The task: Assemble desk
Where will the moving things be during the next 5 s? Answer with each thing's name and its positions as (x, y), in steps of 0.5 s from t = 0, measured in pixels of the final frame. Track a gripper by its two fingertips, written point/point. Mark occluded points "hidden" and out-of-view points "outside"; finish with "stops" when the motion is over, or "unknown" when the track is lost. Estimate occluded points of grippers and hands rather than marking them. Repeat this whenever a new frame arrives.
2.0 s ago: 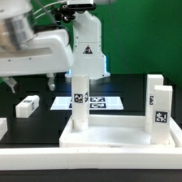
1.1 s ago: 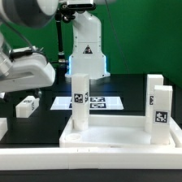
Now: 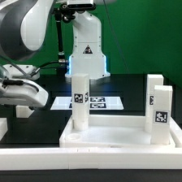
white desk leg: (28, 106) (28, 106) (29, 106) (29, 102) (30, 94) (29, 87) (24, 85) (27, 82) (38, 77) (52, 77) (68, 86)
gripper: (11, 105)/(32, 107) (13, 106)/(34, 108) (19, 106)/(28, 107) (19, 106)/(28, 107) (19, 81)/(30, 81) (17, 83)/(28, 83) (7, 71)/(20, 71) (28, 43)/(44, 43) (30, 41)/(45, 42) (56, 57)/(72, 58) (60, 60)/(76, 60)

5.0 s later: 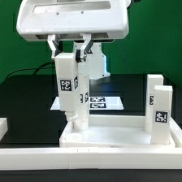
white desk leg: (68, 86) (65, 86) (64, 89) (71, 101) (72, 107) (73, 108) stops
gripper: (60, 60)/(76, 60) (47, 57)/(63, 57) (61, 69)/(76, 69) (64, 77)/(79, 78) (66, 81)/(82, 82) (66, 85)/(81, 86) (62, 84)/(87, 86) (57, 84)/(92, 87) (56, 80)/(91, 81) (55, 86)/(91, 85) (58, 91)/(93, 90)

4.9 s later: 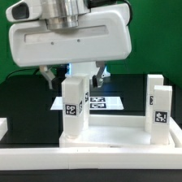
white desk leg: (73, 109) (75, 109) (74, 109) (75, 110) (77, 110) stops
white desk top with attached legs: (117, 128) (121, 128) stops
gripper: (57, 89)/(92, 88) (67, 91)/(82, 91) (71, 91)/(81, 93) (77, 92)/(78, 95) (78, 90)/(82, 96) (71, 88)/(93, 93) (65, 94)/(100, 94) (72, 94)/(91, 95) (73, 94)/(85, 96) (78, 94)/(81, 98) (81, 93)/(83, 100)

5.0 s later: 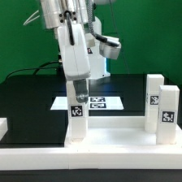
gripper: (81, 93)/(83, 100) (71, 93)/(94, 97) (64, 95)/(100, 95) (72, 95)/(87, 96) (71, 95)/(80, 98) (78, 95)/(77, 99) (73, 95)/(88, 101) (67, 96)/(95, 99) (65, 97)/(91, 98) (73, 97)/(85, 99) (81, 97)/(80, 101)

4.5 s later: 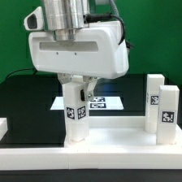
gripper: (73, 97)/(85, 99) (81, 97)/(80, 101) (84, 98)/(81, 103) (77, 93)/(94, 98) (65, 96)/(97, 98) (71, 97)/(84, 99) (70, 97)/(71, 100) (77, 97)/(72, 101) (76, 95)/(87, 101) (65, 102)/(95, 105) (69, 104)/(87, 106)

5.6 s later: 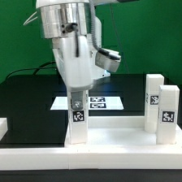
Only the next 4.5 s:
gripper: (74, 104)/(77, 108) (81, 105)/(76, 109) (81, 99)/(87, 106) (68, 101)/(88, 104) (69, 103)/(92, 104) (74, 103)/(84, 105) (86, 103)/(82, 108) (86, 102)/(83, 109) (76, 102)/(89, 108) (69, 99)/(103, 103)

